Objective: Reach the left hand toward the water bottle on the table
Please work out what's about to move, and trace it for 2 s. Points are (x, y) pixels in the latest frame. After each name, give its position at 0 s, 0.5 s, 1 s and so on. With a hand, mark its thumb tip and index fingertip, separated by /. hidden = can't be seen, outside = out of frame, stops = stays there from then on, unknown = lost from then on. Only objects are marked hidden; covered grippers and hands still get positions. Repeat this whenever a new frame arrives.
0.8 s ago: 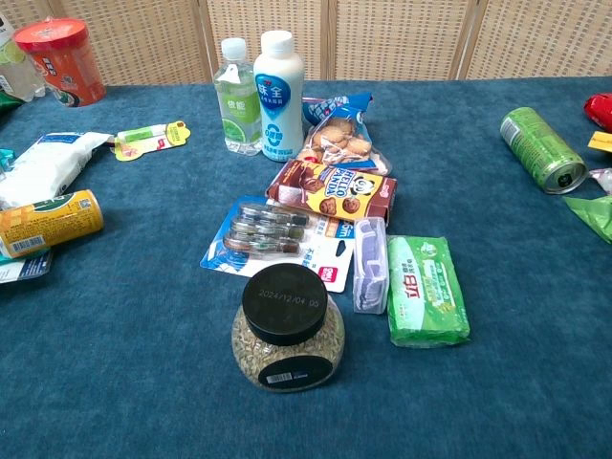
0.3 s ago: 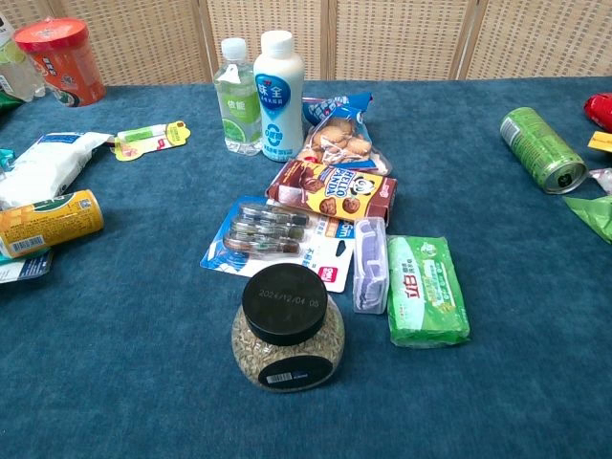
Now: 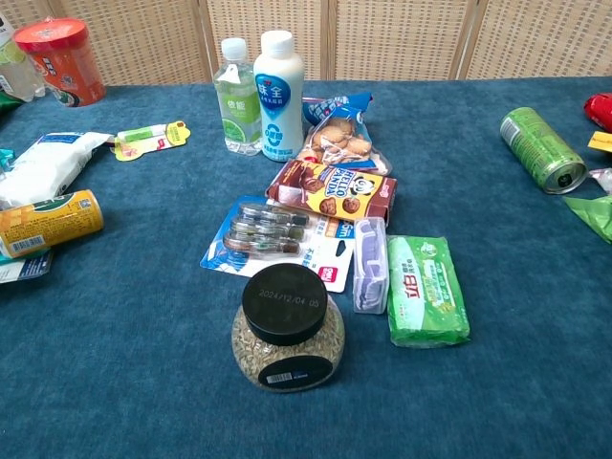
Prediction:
left robot hand: outside (67, 128)/(76, 73) (142, 112)/(141, 66) (209, 95)/(200, 60) (243, 90)/(233, 61)

